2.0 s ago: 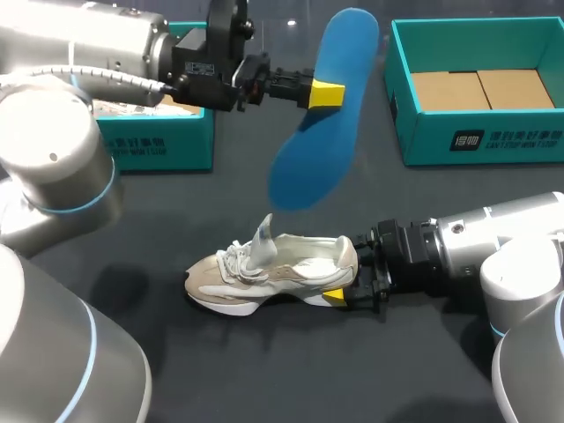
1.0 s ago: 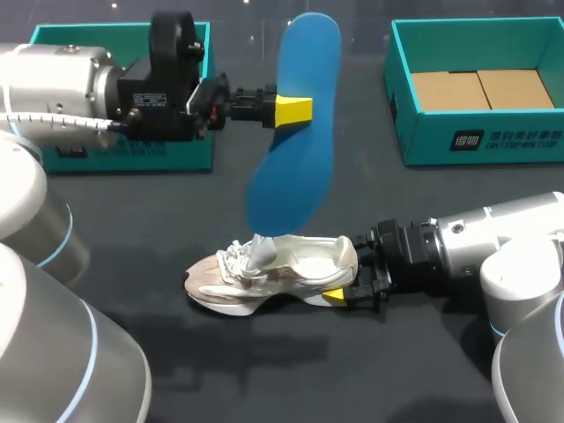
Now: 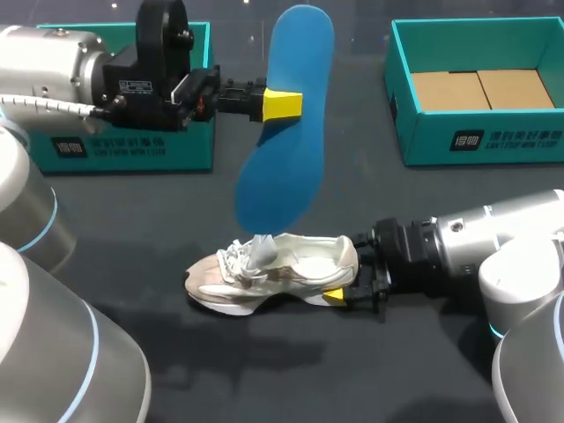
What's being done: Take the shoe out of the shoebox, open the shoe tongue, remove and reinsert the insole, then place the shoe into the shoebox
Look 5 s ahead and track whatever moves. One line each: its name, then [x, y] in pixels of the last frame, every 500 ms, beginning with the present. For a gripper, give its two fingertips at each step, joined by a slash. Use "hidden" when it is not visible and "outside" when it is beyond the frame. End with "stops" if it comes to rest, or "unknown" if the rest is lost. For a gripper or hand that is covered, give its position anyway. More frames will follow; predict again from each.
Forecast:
blue and black insole: [287, 124] [287, 124] [287, 124] [287, 124] [287, 124] [287, 124] [287, 124] [287, 123] [292, 103] [300, 97] [297, 102]
robot's left gripper: [302, 102]/[301, 103] [302, 102]/[301, 103] [302, 102]/[301, 103] [302, 102]/[301, 103] [302, 102]/[301, 103] [302, 102]/[301, 103] [302, 102]/[301, 103] [302, 102]/[301, 103] [304, 92]/[304, 94] [311, 68]/[311, 70] [317, 77]/[317, 79]
robot's right gripper: [324, 295]/[323, 259] [329, 295]/[329, 254] [337, 287]/[335, 248] [336, 282]/[338, 243] [333, 282]/[335, 243] [326, 293]/[328, 249] [315, 284]/[316, 240] [304, 270]/[303, 227] [303, 268]/[302, 225] [305, 264]/[304, 222] [310, 261]/[308, 219]

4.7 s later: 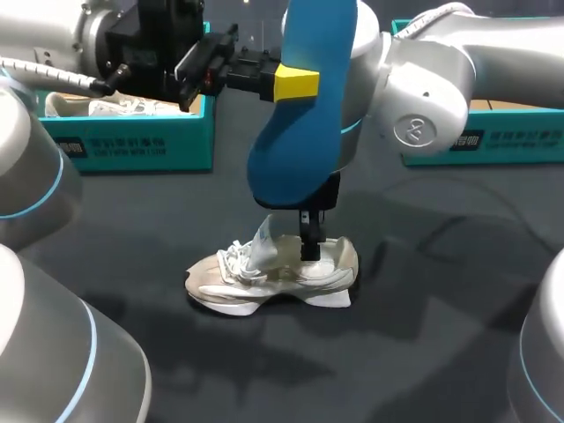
beige and white sneaker: [273, 274] [273, 274] [273, 274] [273, 274] [273, 274] [273, 274] [274, 272] [274, 264] [277, 254] [288, 249] [295, 248]
blue and black insole: [303, 97] [292, 105] [284, 111] stops
robot's left gripper: [319, 80]/[318, 82] [309, 83]/[309, 85] [297, 93]/[297, 95] stops
robot's right gripper: [307, 263]/[306, 221] [311, 260]/[309, 218] [313, 259]/[311, 218] [313, 248]/[310, 207] [307, 254]/[306, 213] [301, 260]/[300, 222] [298, 258]/[298, 242] [300, 249]/[300, 247] [304, 240]/[305, 238] [317, 244]/[319, 242] [320, 247]/[322, 246]

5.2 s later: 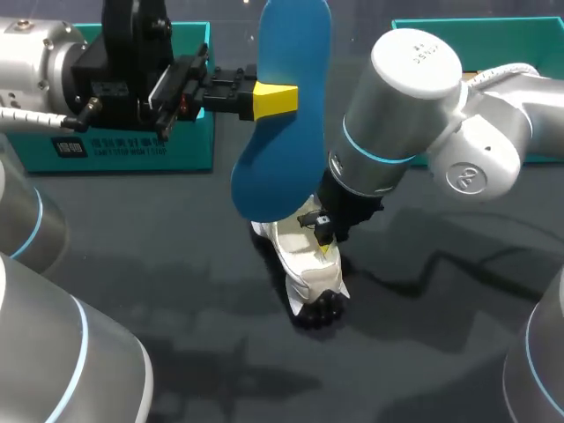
beige and white sneaker: [298, 248] [305, 249] [305, 255] [303, 258] stops
blue and black insole: [284, 111] [284, 111] [284, 111] [284, 111] [284, 111] [284, 111] [284, 111] [283, 108] [283, 106] [278, 89] [283, 84]
robot's left gripper: [298, 94]/[297, 97] [298, 94]/[297, 97] [298, 94]/[297, 97] [298, 94]/[297, 97] [298, 94]/[297, 97] [298, 94]/[297, 96] [298, 94]/[297, 97] [298, 94]/[297, 97] [299, 97]/[299, 100] [287, 89]/[287, 93] [293, 89]/[292, 93]
robot's right gripper: [321, 249]/[323, 248] [328, 256]/[330, 256] [328, 262]/[330, 262] [324, 268]/[326, 268] [313, 269]/[325, 269] [301, 251]/[343, 250] [317, 236]/[356, 240] [340, 213]/[365, 227] [349, 200]/[363, 219] [362, 170]/[368, 195] [363, 165]/[369, 192]

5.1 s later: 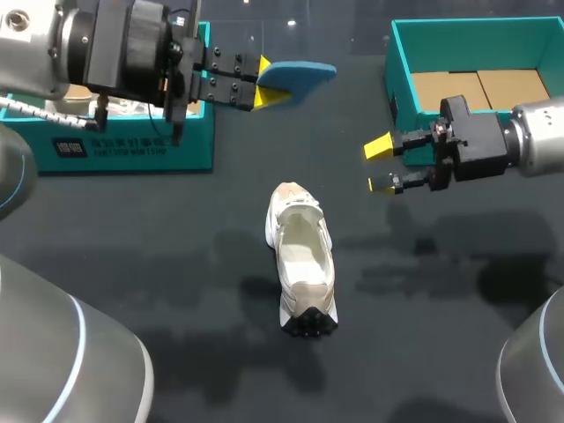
blue and black insole: [284, 84] [278, 118] [271, 140] [265, 160] [268, 175] [271, 174] [272, 164] [278, 160] [284, 154] [291, 152] [293, 152]
robot's left gripper: [291, 91]/[290, 94] [283, 122]/[283, 126] [280, 138]/[280, 141] [278, 175]/[278, 177] [282, 198]/[282, 200] [284, 194]/[284, 196] [284, 185]/[284, 186] [290, 184]/[290, 185] [296, 177]/[295, 179] [304, 174]/[303, 176] [308, 174]/[307, 175]
robot's right gripper: [364, 156]/[368, 185] [360, 133]/[363, 166] [367, 114]/[366, 149] [367, 104]/[365, 140] [348, 99]/[347, 138] [328, 115]/[327, 151] [325, 119]/[324, 156] [314, 128]/[315, 163] [304, 137]/[304, 154] [298, 141]/[298, 156] [293, 141]/[294, 153]

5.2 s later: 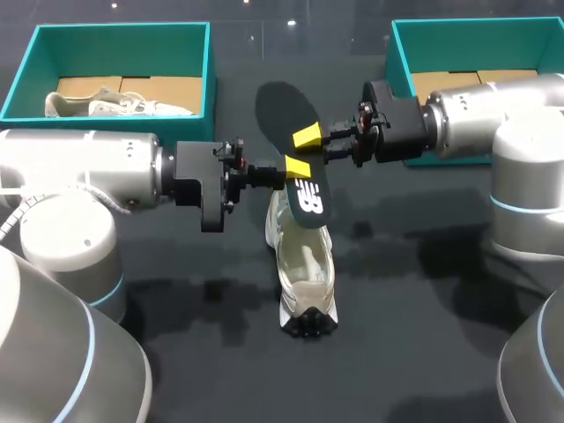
blue and black insole: [294, 152] [296, 151] [297, 149] [302, 157] [302, 167] stops
robot's left gripper: [309, 173]/[308, 175] [310, 176]/[310, 177] [312, 173]/[310, 180] [270, 141]/[261, 183] [246, 136]/[223, 175] [234, 93]/[205, 138] [238, 80]/[203, 122] [275, 59]/[233, 102] [319, 35]/[266, 68] [328, 55]/[267, 69] [327, 63]/[266, 74]
robot's right gripper: [293, 142]/[293, 153] [294, 147]/[294, 149] [295, 147]/[295, 149] [301, 155]/[301, 157] [301, 164]/[301, 166] stops

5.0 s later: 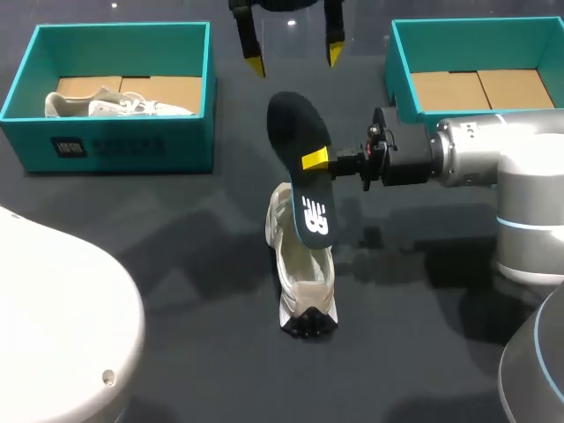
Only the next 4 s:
robot's left gripper: [327, 63]/[266, 74] [331, 67]/[270, 73] [347, 58]/[287, 65] [321, 62]/[264, 82] [284, 67]/[237, 98] [272, 63]/[239, 104] [265, 63]/[238, 104] [254, 93]/[237, 131] [251, 100]/[238, 138]

